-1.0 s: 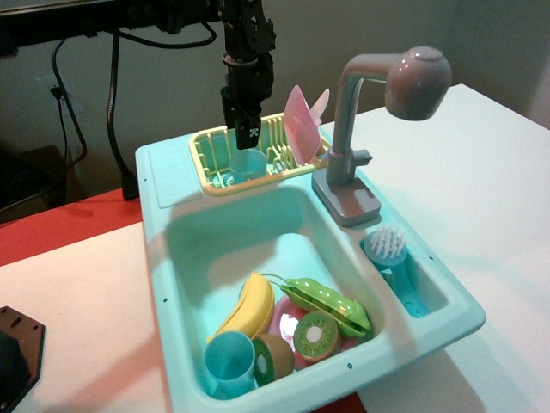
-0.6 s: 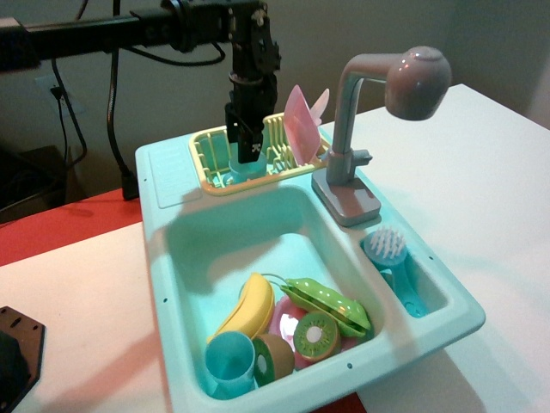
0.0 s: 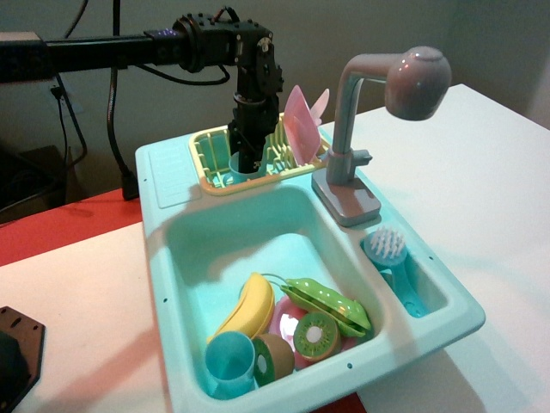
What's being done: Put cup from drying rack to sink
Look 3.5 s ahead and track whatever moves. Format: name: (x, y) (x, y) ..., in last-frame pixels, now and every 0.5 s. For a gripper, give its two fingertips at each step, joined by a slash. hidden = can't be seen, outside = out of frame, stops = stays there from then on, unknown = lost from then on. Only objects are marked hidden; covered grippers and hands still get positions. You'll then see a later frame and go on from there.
light blue cup with handle: (247, 168) (247, 172) (241, 152) (259, 126) (284, 155) (283, 200) (270, 231) (260, 256)
black robot gripper: (249, 173)/(235, 156) (247, 177)/(239, 168) (241, 153)/(235, 147) (260, 124)/(253, 119) (285, 154)/(278, 148) (285, 199)/(277, 191) (272, 226)/(263, 216) (261, 248)/(251, 236)

